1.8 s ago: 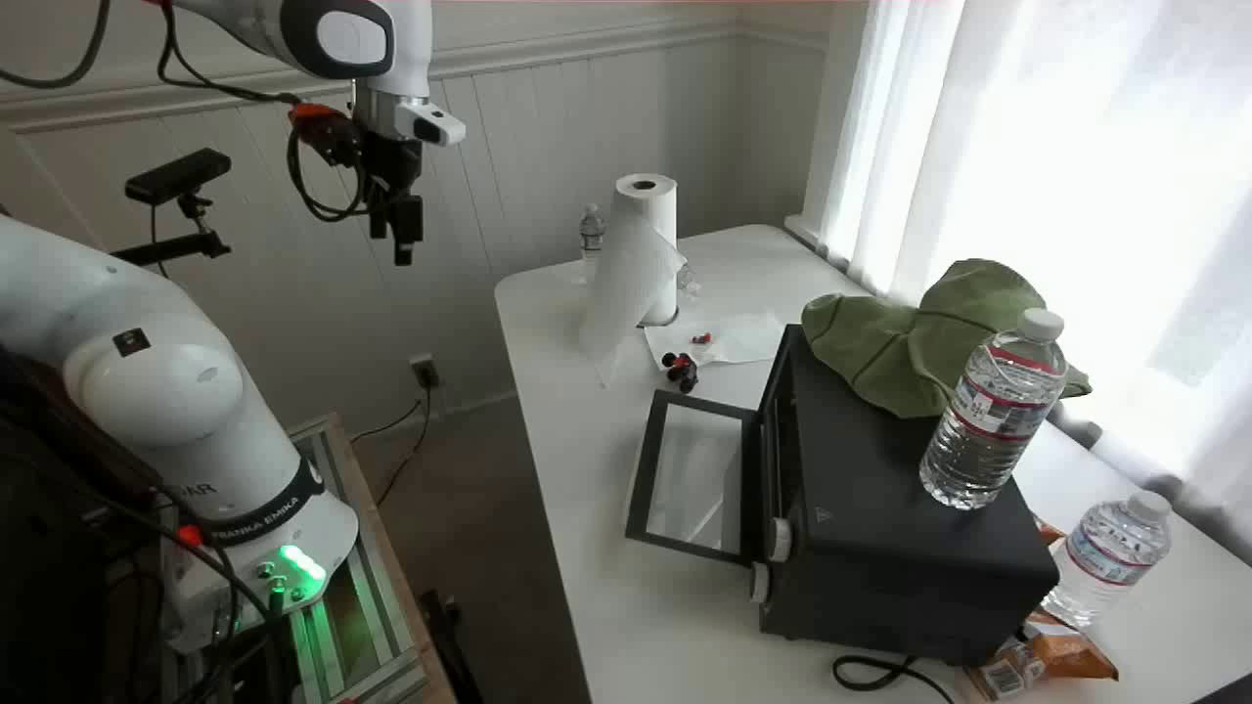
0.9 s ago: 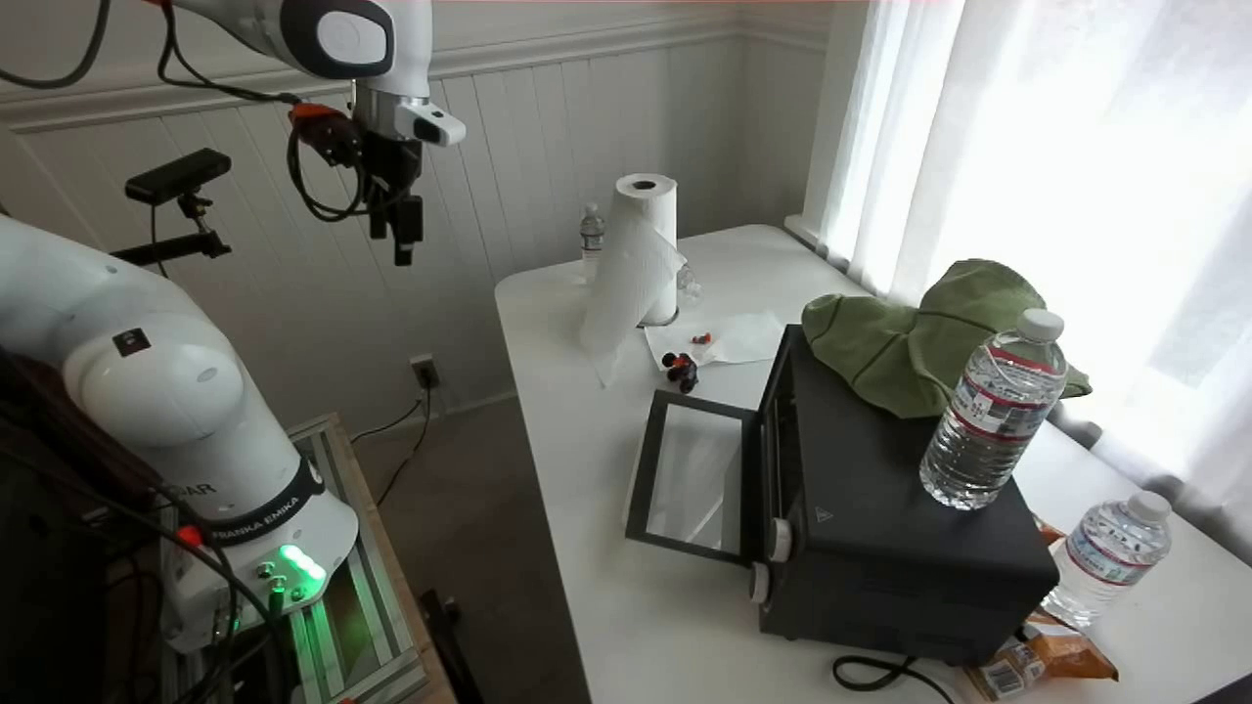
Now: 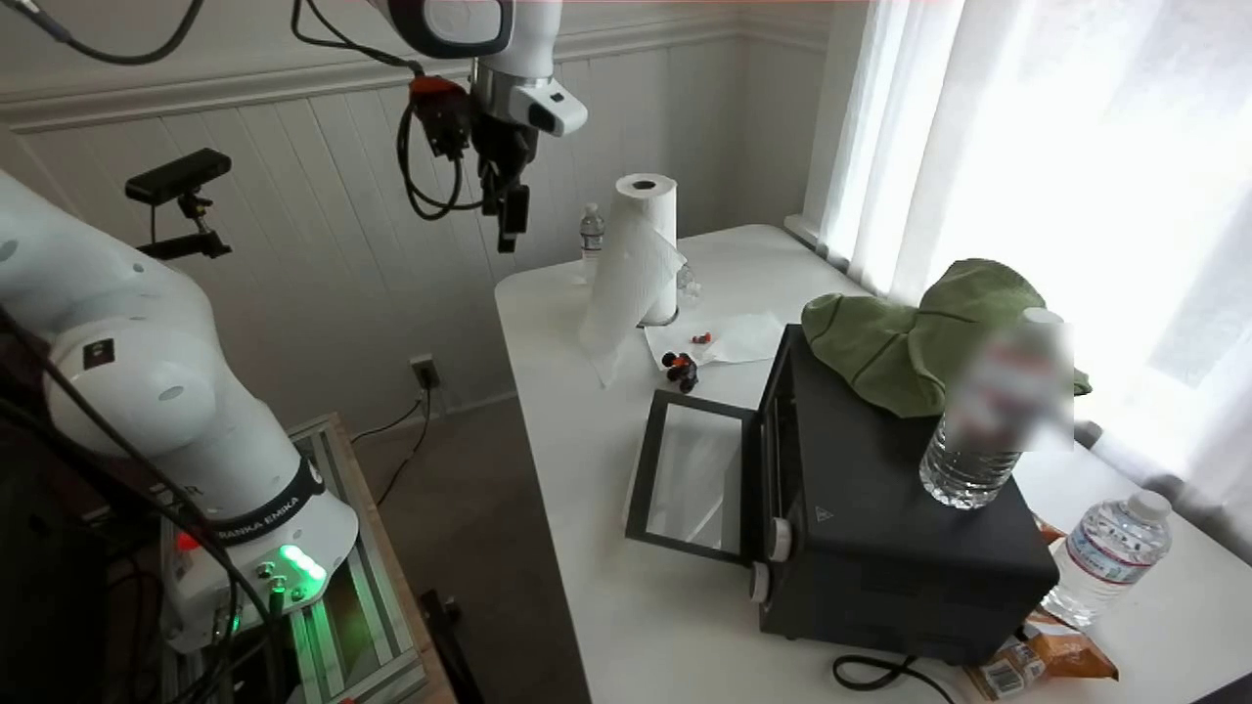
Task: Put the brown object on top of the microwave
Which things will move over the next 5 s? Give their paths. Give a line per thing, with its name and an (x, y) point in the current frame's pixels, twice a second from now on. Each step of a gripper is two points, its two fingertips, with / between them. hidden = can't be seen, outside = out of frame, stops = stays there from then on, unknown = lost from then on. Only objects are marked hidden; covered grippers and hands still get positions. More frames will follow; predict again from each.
gripper: (505, 251)/(490, 218) (590, 285)/(572, 254) (639, 314)/(619, 285) (649, 318)/(629, 289) (669, 313)/(649, 284) (693, 324)/(672, 296) (706, 343)/(684, 316) (712, 359)/(688, 334) (707, 367)/(684, 345) (695, 374)/(680, 360) (692, 372)/(683, 364)

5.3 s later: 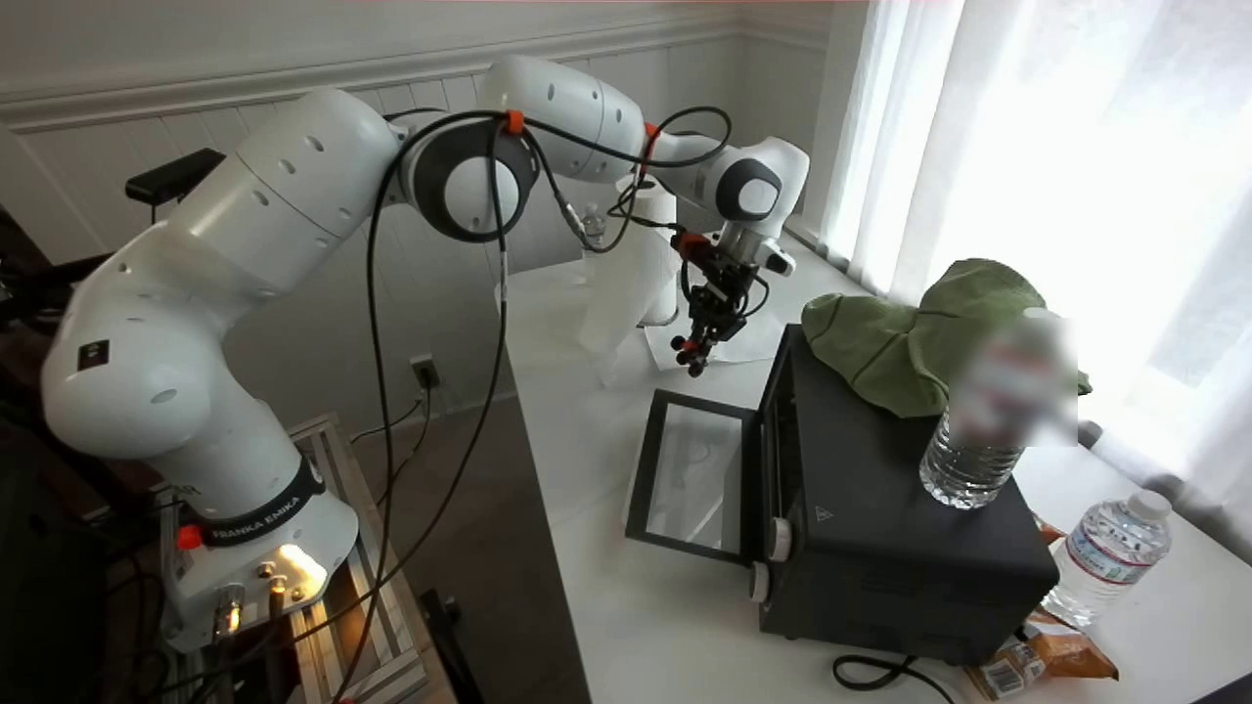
toy monster truck: (691, 352) (716, 310) (761, 287) (775, 280) (745, 286) (720, 299) (752, 325) (798, 360) (826, 400) (835, 419) (835, 422)
gripper: (702, 356)/(694, 348) (724, 316)/(719, 307) (766, 289)/(766, 277) (780, 275)/(784, 263) (747, 279)/(755, 267) (707, 286)/(720, 274) (745, 321)/(762, 307) (800, 343)/(818, 329) (820, 394)/(841, 384) (830, 410)/(858, 398) (816, 384)/(868, 361)

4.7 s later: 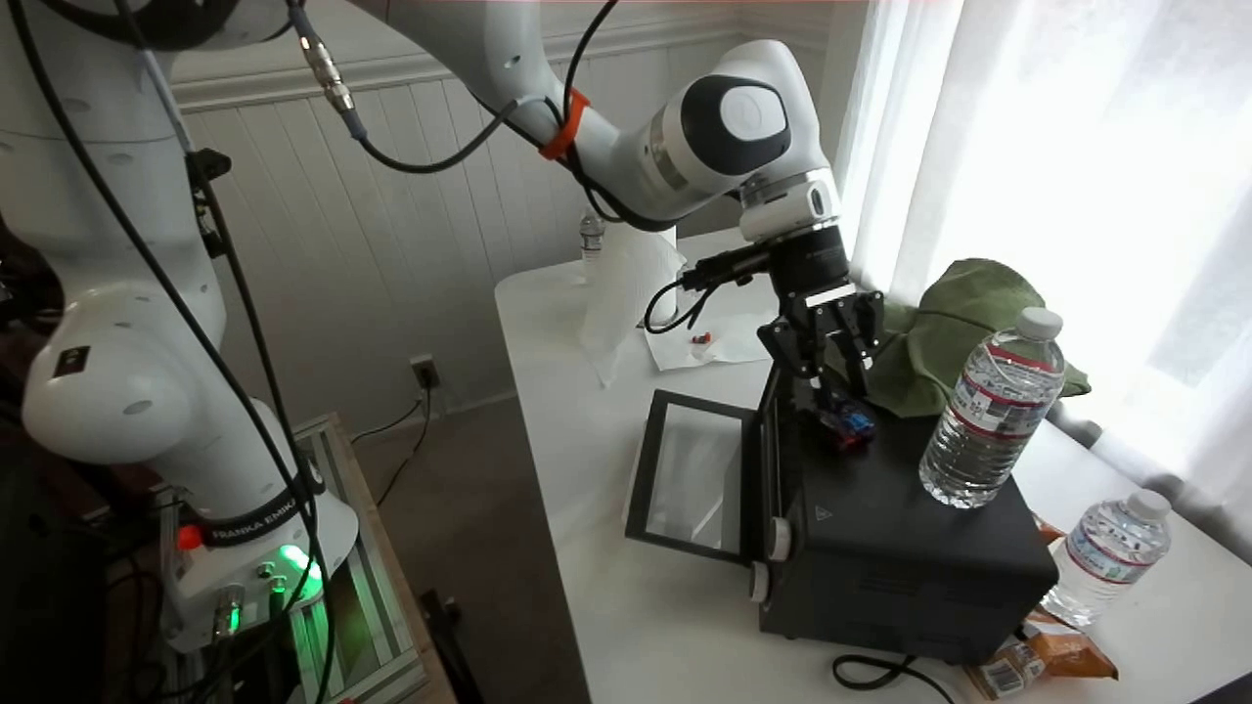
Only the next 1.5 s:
gripper: (831, 407)/(865, 393) (800, 365)/(854, 338) (734, 330)/(765, 304) (699, 327)/(708, 303)

